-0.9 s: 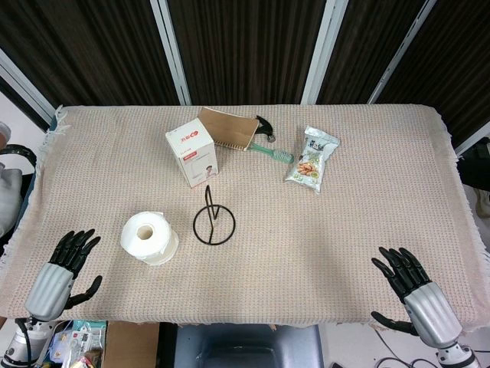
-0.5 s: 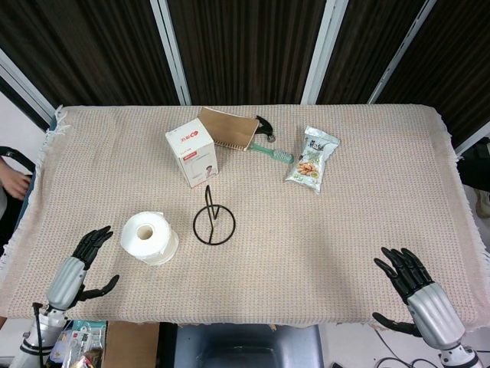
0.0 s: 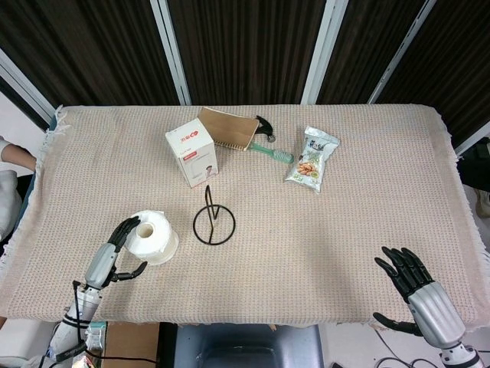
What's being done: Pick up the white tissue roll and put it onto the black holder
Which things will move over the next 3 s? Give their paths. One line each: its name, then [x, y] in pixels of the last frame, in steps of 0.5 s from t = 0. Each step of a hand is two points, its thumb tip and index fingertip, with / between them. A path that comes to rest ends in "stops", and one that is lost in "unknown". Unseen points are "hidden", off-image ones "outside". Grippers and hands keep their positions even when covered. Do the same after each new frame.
white tissue roll: [152, 238] [150, 232] [136, 217] [142, 189] [192, 183] [207, 181] [211, 186]
left robot hand: [145, 263]/[139, 222] [149, 245]/[135, 207] [133, 233]/[125, 207] [136, 215]/[122, 182] [190, 207]/[183, 174] [206, 203]/[201, 167] [211, 207]/[201, 157]

